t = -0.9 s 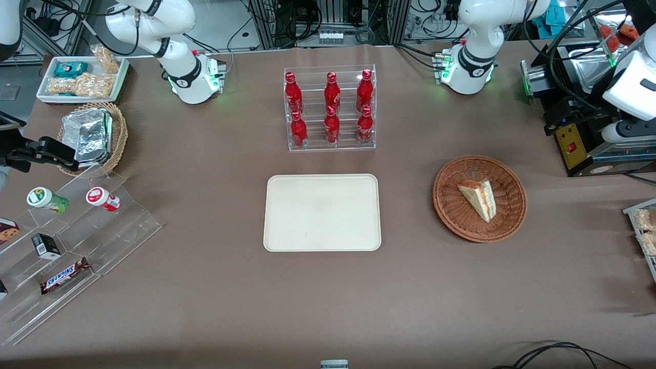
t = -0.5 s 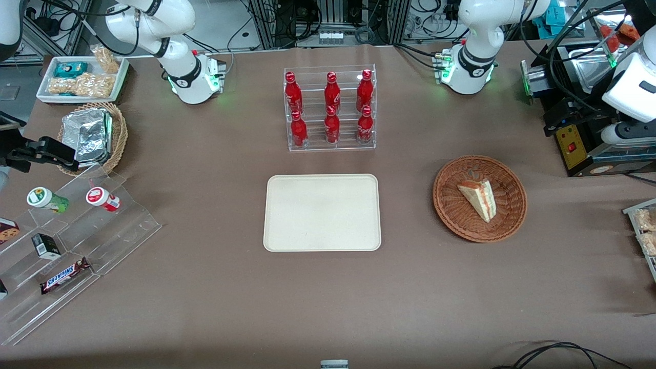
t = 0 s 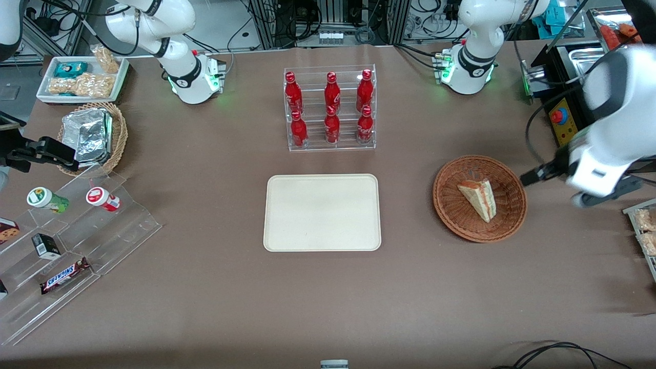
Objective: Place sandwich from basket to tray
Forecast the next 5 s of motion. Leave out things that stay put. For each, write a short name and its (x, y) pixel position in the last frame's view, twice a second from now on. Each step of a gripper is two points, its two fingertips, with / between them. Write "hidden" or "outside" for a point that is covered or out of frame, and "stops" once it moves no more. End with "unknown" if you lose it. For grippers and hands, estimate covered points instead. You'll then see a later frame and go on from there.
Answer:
triangular sandwich: (479, 199) (479, 199) (479, 199) (478, 202) (471, 196) (407, 190) (353, 191) (341, 196) (328, 201) stops
gripper: (525, 181)/(557, 170) (490, 205)/(512, 188) (481, 203)/(502, 187) (469, 203)/(487, 189) (480, 194)/(486, 190) (401, 173)/(406, 173) (344, 183)/(349, 183) (321, 196)/(333, 196) (318, 194)/(347, 193) (438, 158)/(477, 156) (571, 150)/(609, 137)

